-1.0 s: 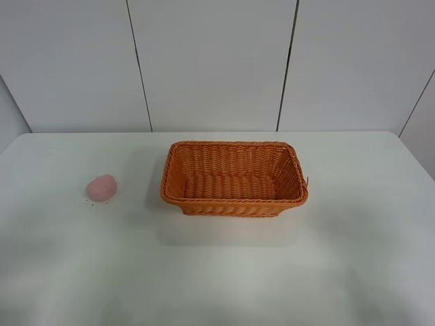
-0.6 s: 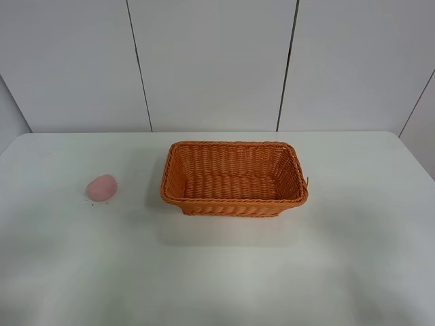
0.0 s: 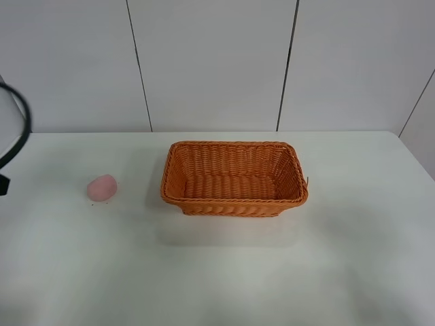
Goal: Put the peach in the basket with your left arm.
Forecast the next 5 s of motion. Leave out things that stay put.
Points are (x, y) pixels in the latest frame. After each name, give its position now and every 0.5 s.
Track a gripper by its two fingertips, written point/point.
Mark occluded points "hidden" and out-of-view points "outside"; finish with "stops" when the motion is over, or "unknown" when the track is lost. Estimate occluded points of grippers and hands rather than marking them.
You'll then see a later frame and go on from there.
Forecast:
pink peach: (102, 188) (102, 188) (102, 188) (102, 188) (99, 187) (102, 178) (150, 170) (198, 162) (225, 170) (229, 184) (228, 188)
black robot gripper: outside (51, 159)/(89, 159) (74, 174)/(108, 174) (86, 185)/(116, 186) (89, 187)/(111, 190) (96, 174)/(105, 179) (145, 167)/(153, 171) (194, 159)/(200, 164) (221, 168)/(229, 174) (216, 168)/(239, 179) (172, 146)/(204, 155)

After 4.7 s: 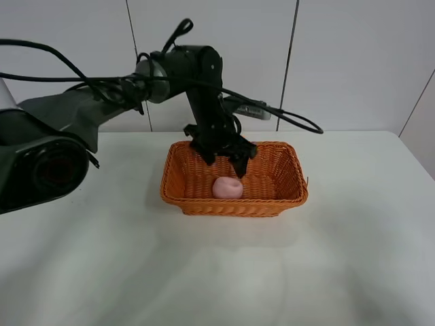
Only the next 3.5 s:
black robot gripper: (209, 164)/(241, 177) (151, 135)/(183, 142) (102, 121)/(134, 122) (66, 128)/(100, 126) (35, 135)/(76, 132) outside outside outside

